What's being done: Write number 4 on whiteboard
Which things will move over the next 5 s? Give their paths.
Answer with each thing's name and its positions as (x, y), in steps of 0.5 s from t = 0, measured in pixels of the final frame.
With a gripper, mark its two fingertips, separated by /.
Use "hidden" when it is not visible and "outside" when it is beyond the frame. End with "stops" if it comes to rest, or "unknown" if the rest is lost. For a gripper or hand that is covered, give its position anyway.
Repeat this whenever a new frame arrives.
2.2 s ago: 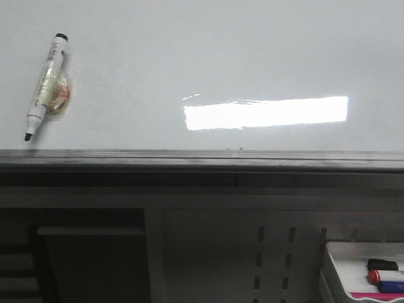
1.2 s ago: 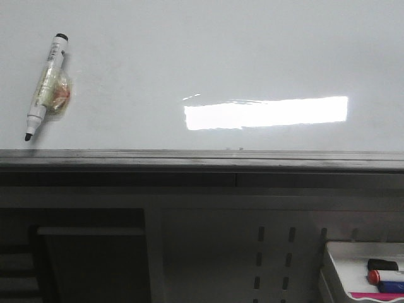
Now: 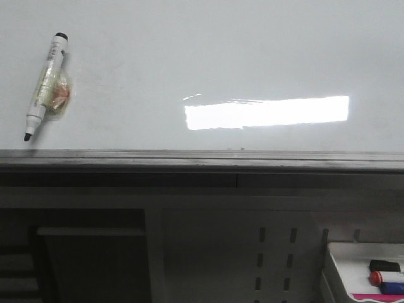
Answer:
white marker with taped red magnet: (47, 86) (47, 86) (47, 86) (47, 86) (76, 75) (105, 64) (134, 52) (145, 39) (150, 44) (162, 14) (174, 33)
robot's left gripper: outside outside outside outside/(22, 119) (27, 124)/(57, 126) (47, 124)/(54, 126) (98, 98)/(101, 107) (114, 87)/(116, 98) (110, 80)/(116, 100) (59, 56)/(81, 85) (48, 54)/(71, 81)
robot's right gripper: outside outside outside outside outside outside (394, 22)/outside outside outside outside outside/(204, 0)

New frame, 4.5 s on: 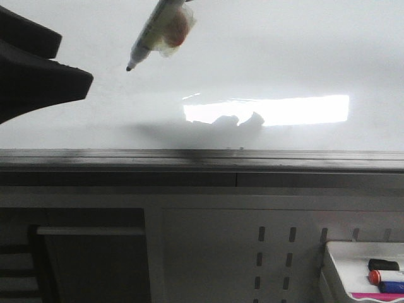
white marker with taped red magnet: (162, 14) (174, 33) (182, 29) (180, 34) (159, 76) (121, 72) (82, 68) (61, 70) (51, 76) (47, 78) (47, 78)
robot's left gripper: (59, 56)/(81, 85) (48, 54)/(71, 81) (47, 54)/(71, 81) (47, 54)/(71, 81) (80, 86)/(101, 115) (113, 113)/(119, 122) (90, 112)/(96, 115) (75, 100)/(82, 99) (44, 113)/(82, 101) outside outside
robot's right gripper: outside outside/(204, 0) outside outside (181, 27)/(191, 27) (139, 13)/(151, 13) (137, 14)/(184, 12) outside outside outside outside

